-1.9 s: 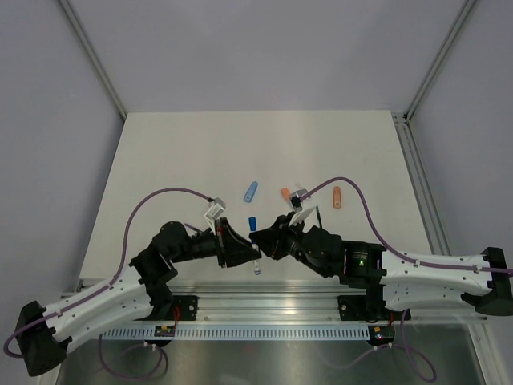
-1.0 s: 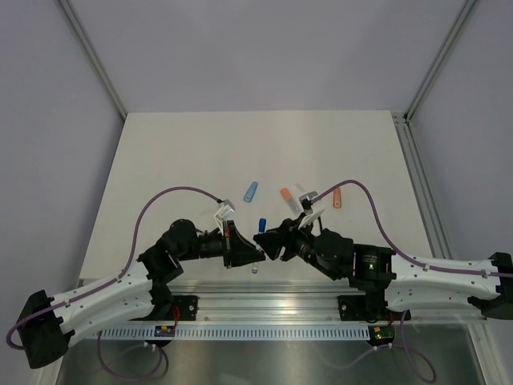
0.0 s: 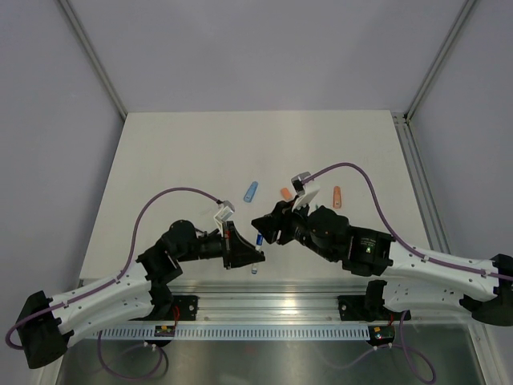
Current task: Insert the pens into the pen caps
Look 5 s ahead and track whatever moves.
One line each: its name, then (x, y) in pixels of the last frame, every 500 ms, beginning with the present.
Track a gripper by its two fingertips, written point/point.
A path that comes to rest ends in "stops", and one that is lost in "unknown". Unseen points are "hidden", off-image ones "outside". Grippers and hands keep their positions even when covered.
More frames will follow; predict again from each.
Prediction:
white marker with blue cap: (258, 247) (259, 246) (260, 244) (258, 238) (266, 220) (268, 209) (271, 205) (276, 204) stops
robot's left gripper: (264, 255)/(264, 256) (264, 253)/(265, 255) (264, 252)/(265, 253) (263, 245)/(266, 248) (239, 242)/(254, 252) (218, 233)/(236, 241) (222, 235)/(241, 242) (224, 234)/(243, 241) (228, 234)/(246, 241) (228, 235)/(245, 243) (231, 238)/(248, 246)
robot's right gripper: (254, 220)/(264, 216) (260, 224)/(260, 224) (263, 225)/(263, 225) (264, 216)/(264, 216) (269, 196)/(269, 196) (270, 188)/(270, 188) (266, 191)/(275, 191) (286, 186)/(294, 186) (314, 214)/(324, 216) (317, 213)/(321, 214) (319, 213)/(319, 213)

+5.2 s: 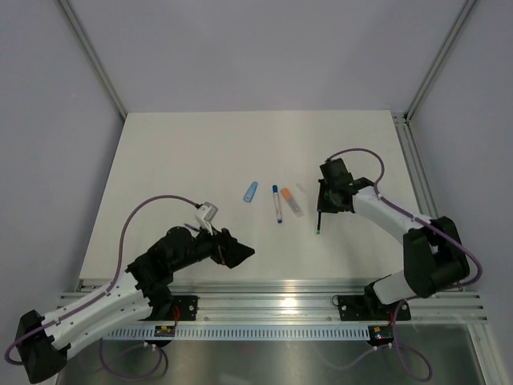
thin green pen: (319, 218) (284, 222) (280, 227) (277, 230) (276, 231) (266, 231) (247, 229) (245, 233) stops
robot's left gripper: (237, 240)/(254, 249) (259, 240)/(271, 247) (272, 236)/(279, 238) (279, 236)/(281, 236) (281, 236)/(282, 237) (269, 231)/(270, 232) (250, 235)/(251, 236) (249, 238)/(250, 240) stops
robot's right gripper: (321, 209)/(321, 209) (285, 213)/(285, 213) (279, 218)/(279, 218) (279, 221)/(279, 221) (280, 221)/(280, 221) (286, 220)/(291, 219) (303, 195)/(305, 196) (302, 182)/(310, 181) (300, 187)/(308, 185) (299, 186)/(302, 185) (300, 186)/(302, 186)

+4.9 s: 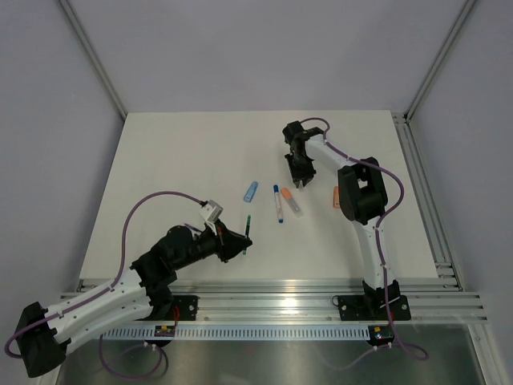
thin green pen: (247, 234) (248, 235) (250, 236) (250, 243) (250, 251) (250, 254) (251, 253) (252, 252) (252, 254) (247, 237) (235, 218)
clear pen cap: (301, 188) (303, 188) (281, 200) (271, 209) (262, 217) (257, 223) (256, 226) (255, 229) (256, 232) (242, 217) (223, 198)
robot's left gripper: (250, 239)/(251, 240) (250, 240)/(251, 241) (253, 241)/(254, 242) (249, 254)/(251, 255) (252, 259)/(253, 259) (253, 260)/(254, 260) (253, 259)/(254, 260) (254, 257)/(255, 258) (255, 258)/(256, 259) (252, 237)/(253, 239) (245, 223)/(246, 225)
robot's right gripper: (299, 187)/(303, 186) (303, 185)/(303, 185) (283, 196)/(283, 196) (263, 228)/(263, 228) (260, 219)/(260, 219) (261, 220)/(261, 220) (258, 223)/(258, 223) (257, 227)/(257, 227) (258, 231)/(258, 231) (244, 231)/(244, 231) (246, 259)/(246, 259)

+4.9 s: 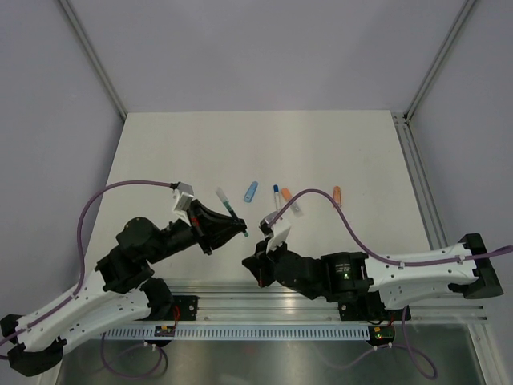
thin green pen: (234, 216) (240, 233) (242, 241) (243, 241) (246, 242) (250, 242) (254, 243) (248, 252) (247, 252) (253, 244) (260, 235)
clear pen cap: (222, 196) (232, 212) (235, 218) hidden hidden hidden hidden hidden hidden hidden hidden
robot's left gripper: (245, 222)/(245, 223) (246, 239)/(247, 241) (249, 249)/(249, 251) (251, 250)/(251, 252) (251, 250)/(251, 252) (251, 248)/(252, 250) (260, 248)/(260, 250) (251, 255)/(252, 257) (249, 256)/(250, 257) (240, 241)/(250, 253) (219, 239)/(236, 242)
robot's right gripper: (244, 259)/(244, 259) (258, 225)/(269, 212) (234, 221)/(236, 202) (226, 222)/(226, 209) (227, 222)/(227, 219) (242, 220)/(243, 218) (245, 219)/(247, 216) (242, 230)/(243, 228) (241, 229)/(243, 228) (256, 212)/(258, 212) (257, 212)/(259, 212)

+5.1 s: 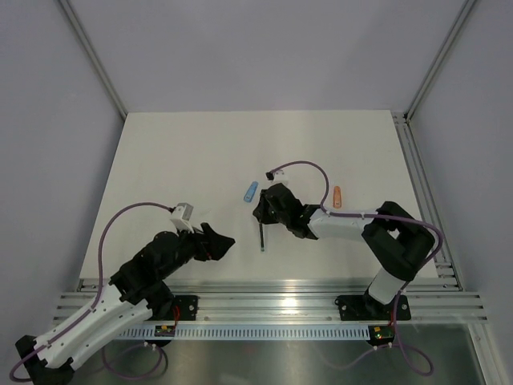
thin purple pen: hidden (200, 231) hidden (200, 231) (200, 231) (200, 232) (204, 237) (213, 235) (217, 219) (216, 213) (214, 215)
robot's left gripper: (215, 238)/(233, 239) (197, 241)/(219, 233) (194, 236)/(216, 227) (162, 217)/(181, 210) (136, 223)/(158, 217) (136, 223)/(159, 217) (135, 223)/(158, 217) (149, 224)/(172, 221) (197, 229)/(214, 232) (218, 228)/(227, 230) (221, 227)/(225, 228)
robot's right gripper: (256, 212)/(258, 212) (259, 214)/(264, 213) (257, 209)/(268, 208) (209, 221)/(219, 214) (200, 234)/(209, 225) (193, 231)/(198, 226) (196, 230)/(196, 230) (206, 222)/(206, 222) (217, 203)/(217, 203) (214, 206)/(214, 206) (212, 208)/(212, 208)

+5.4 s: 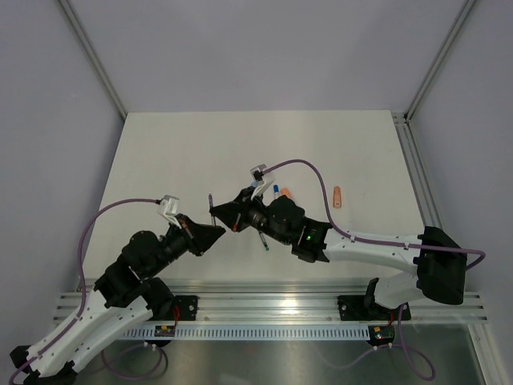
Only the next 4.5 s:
thin purple pen: (212, 217) (185, 214) (160, 216) (159, 216) (161, 217) stops
robot's left gripper: (223, 227)/(223, 228) (191, 223)/(192, 223) (171, 225)/(172, 225) (172, 226)/(173, 226) (174, 227)/(175, 227) stops
robot's right gripper: (212, 209)/(212, 209) (211, 209)/(217, 207) (213, 211)/(214, 211) (204, 215)/(215, 215) (203, 211)/(214, 212) (202, 209)/(210, 210) (202, 210)/(209, 210) (218, 217)/(221, 216) (227, 223)/(234, 221) (227, 226)/(232, 224)

